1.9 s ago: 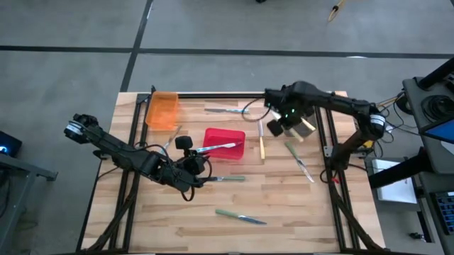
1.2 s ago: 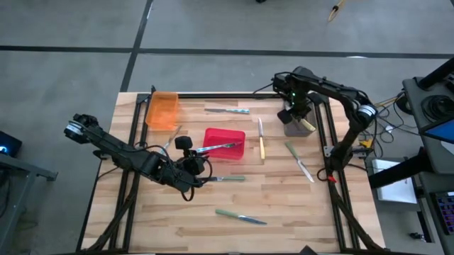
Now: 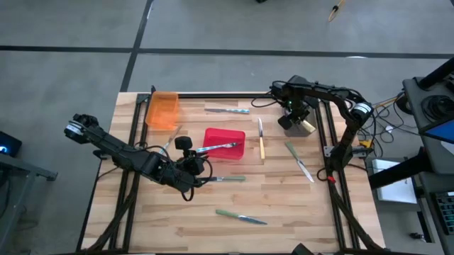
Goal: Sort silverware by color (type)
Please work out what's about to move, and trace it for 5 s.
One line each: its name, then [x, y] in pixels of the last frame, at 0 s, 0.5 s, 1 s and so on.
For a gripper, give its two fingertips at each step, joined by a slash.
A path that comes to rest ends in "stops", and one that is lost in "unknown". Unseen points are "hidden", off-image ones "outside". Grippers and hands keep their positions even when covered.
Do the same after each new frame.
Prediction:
robot's left gripper: [207, 152]/[208, 154] [208, 152]/[208, 154] [207, 152]/[208, 154] [203, 155]/[204, 157] [184, 158]/[185, 160] [186, 164]/[187, 165] [191, 167]/[191, 168] stops
robot's right gripper: [299, 123]/[301, 122] [297, 123]/[300, 121] [295, 120]/[300, 117] [278, 127]/[281, 124] [268, 151]/[270, 148] [259, 175]/[260, 172] [238, 187]/[238, 183] [227, 184]/[227, 179] [229, 181]/[229, 176] [227, 182]/[227, 174] [227, 181]/[228, 180]

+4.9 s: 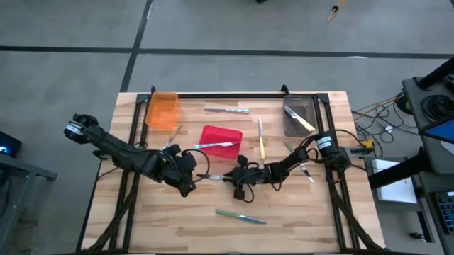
green-handled knife: [220, 178] [231, 189] [240, 181] [246, 183] [241, 179] [235, 174] [232, 177] [228, 191] [226, 200] [226, 200] [222, 200]
robot's left gripper: [193, 166]/[194, 168] [199, 166]/[199, 168] [209, 165]/[209, 167] [217, 172]/[217, 175] [226, 170]/[226, 178] [233, 164]/[235, 173] [233, 165]/[233, 165] [232, 166]/[232, 166] [212, 188]/[212, 188] [211, 204]/[211, 204] [211, 205]/[211, 205]
robot's right gripper: [227, 181]/[228, 179] [229, 188]/[229, 186] [243, 181]/[243, 179] [247, 184]/[247, 182] [236, 176]/[237, 174] [234, 174]/[235, 172] [233, 171]/[235, 167] [234, 168]/[237, 162] [233, 190]/[233, 185] [240, 197]/[240, 195] [229, 200]/[229, 199]

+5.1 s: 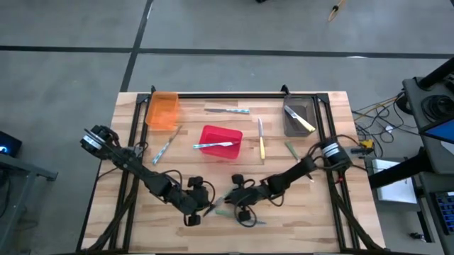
green-handled knife: [221, 200] [208, 191] [206, 195] [206, 196] [209, 193] [212, 191] [213, 191] [212, 191] [213, 190] [214, 189] [217, 187]
robot's left gripper: [211, 205]/[211, 205] [200, 205]/[200, 205] [199, 210]/[199, 210] [195, 205]/[195, 205] [195, 196]/[195, 196] [203, 197]/[203, 197] [202, 195]/[202, 195] [202, 194]/[202, 194] [197, 192]/[197, 192] stops
robot's right gripper: [225, 201]/[225, 200] [213, 194]/[213, 193] [211, 176]/[211, 175] [216, 181]/[216, 180] [227, 185]/[227, 184] [235, 188]/[235, 187] [235, 191]/[235, 190] [222, 192]/[223, 188] [215, 194]/[215, 185] [217, 192]/[217, 186] [219, 193]/[219, 192]

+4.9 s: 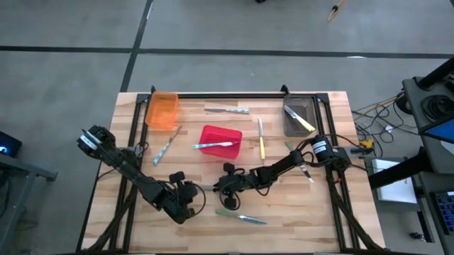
green-handled knife: [215, 188] [226, 184] [237, 179] [241, 180] [238, 177] [237, 176] [237, 176] [236, 176] [219, 162] [186, 141] [164, 124]
robot's left gripper: [196, 194]/[196, 194] [198, 182]/[198, 182] [204, 185]/[204, 185] [217, 183]/[217, 184] [222, 169]/[225, 181] [230, 165]/[233, 178] [234, 168]/[236, 176] [234, 171]/[235, 174] [228, 158]/[230, 161] [198, 123]/[200, 125] [167, 116]/[169, 118]
robot's right gripper: [219, 192]/[219, 191] [229, 188]/[229, 187] [239, 178]/[239, 177] [236, 181]/[235, 179] [234, 178]/[234, 176] [233, 177]/[233, 175] [232, 177]/[232, 175] [232, 177]/[232, 174] [230, 172]/[231, 161] [238, 164]/[240, 154] [241, 163]/[244, 154]

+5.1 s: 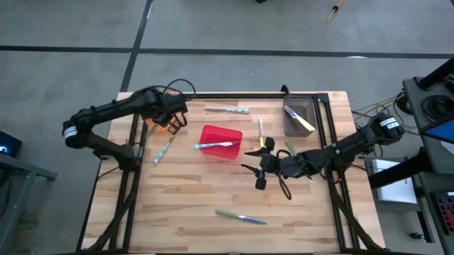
green-handled knife: [160, 120] [149, 116] [149, 115] [151, 115] [151, 111] [151, 110] [154, 110] [164, 112] stops
robot's left gripper: [161, 116]/[163, 118] [150, 113]/[152, 115] [149, 113]/[151, 115] [151, 114]/[153, 116] [150, 109]/[152, 111] [152, 107]/[154, 109] [152, 107]/[154, 109] [153, 107]/[156, 109] [180, 108]/[182, 111] [203, 148]/[206, 152] [203, 179]/[205, 183]
robot's right gripper: [242, 164]/[244, 154] [242, 165]/[244, 155] [242, 165]/[244, 156] [243, 165]/[245, 156] [243, 165]/[245, 156] [243, 165]/[245, 156] [243, 165]/[245, 156] [243, 165]/[245, 156] [243, 169]/[245, 160] [244, 188]/[244, 178] [248, 200]/[250, 190]

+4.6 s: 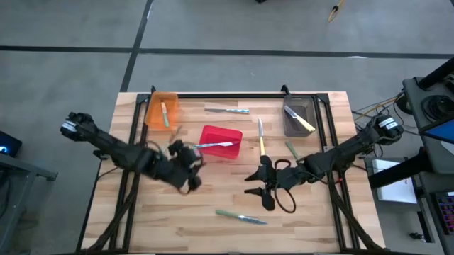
robot's left gripper: [204, 157]/[206, 161] [204, 180]/[206, 185] [207, 182]/[208, 187] [208, 182]/[209, 187] [208, 182]/[209, 187] [208, 182]/[209, 187] [209, 183]/[210, 187] [211, 170]/[212, 175] [208, 166]/[209, 171] [200, 167]/[201, 173] [198, 165]/[199, 171]
robot's right gripper: [245, 191]/[245, 181] [250, 205]/[252, 196] [274, 225]/[276, 216] [274, 223]/[278, 214] [265, 223]/[270, 215] [259, 210]/[263, 202] [255, 164]/[260, 157] [258, 143]/[264, 138] [261, 146]/[267, 141] [260, 149]/[266, 145] [262, 149]/[263, 148]

